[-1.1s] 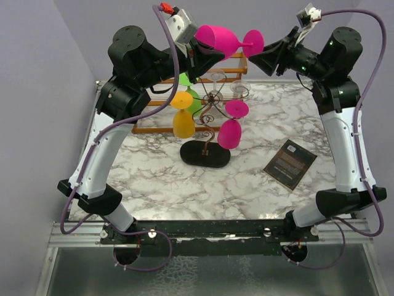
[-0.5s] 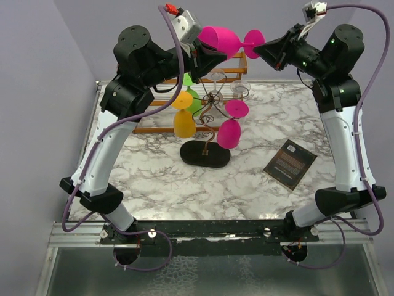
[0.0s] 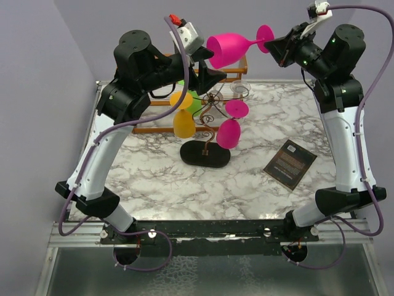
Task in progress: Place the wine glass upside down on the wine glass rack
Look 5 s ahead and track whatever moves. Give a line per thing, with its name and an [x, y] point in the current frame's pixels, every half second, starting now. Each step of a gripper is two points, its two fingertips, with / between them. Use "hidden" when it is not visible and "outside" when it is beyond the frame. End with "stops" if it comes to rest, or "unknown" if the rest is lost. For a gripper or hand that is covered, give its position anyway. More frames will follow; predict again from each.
pink plastic wine glass: [236, 47] [243, 83] [229, 109] [215, 136] [208, 133] [199, 134] [196, 137] [200, 139] [205, 142] [204, 136] [203, 131]
robot's left gripper: [214, 53]/[226, 73] [161, 33]/[186, 59] [130, 33]/[160, 50] [117, 29]/[148, 43] [119, 29]/[150, 44] [120, 29]/[151, 45] [121, 29]/[151, 45] [122, 31]/[152, 47] [123, 32]/[152, 48] [123, 34]/[153, 50] [122, 44]/[151, 59]
robot's right gripper: [265, 42]/[267, 42] [272, 60]/[273, 58] [242, 96]/[242, 95] [220, 112]/[220, 110] [215, 104]/[215, 103] [202, 109]/[202, 107] [199, 109]/[199, 108] [205, 112]/[205, 111] [207, 117]/[207, 115] [209, 121]/[209, 114] [223, 121]/[225, 100]

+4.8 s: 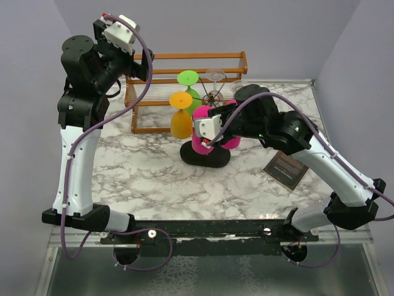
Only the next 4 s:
robot's left gripper: [124, 37]/[153, 54] [104, 60]/[135, 68] [95, 87]/[127, 92] [95, 105]/[126, 107] [88, 108]/[118, 108] [89, 110]/[120, 109] stops
robot's right gripper: [213, 127]/[212, 111] [266, 87]/[290, 63] [304, 88]/[337, 82] [307, 100]/[341, 95] [302, 105]/[333, 100] [300, 107]/[332, 101] stops

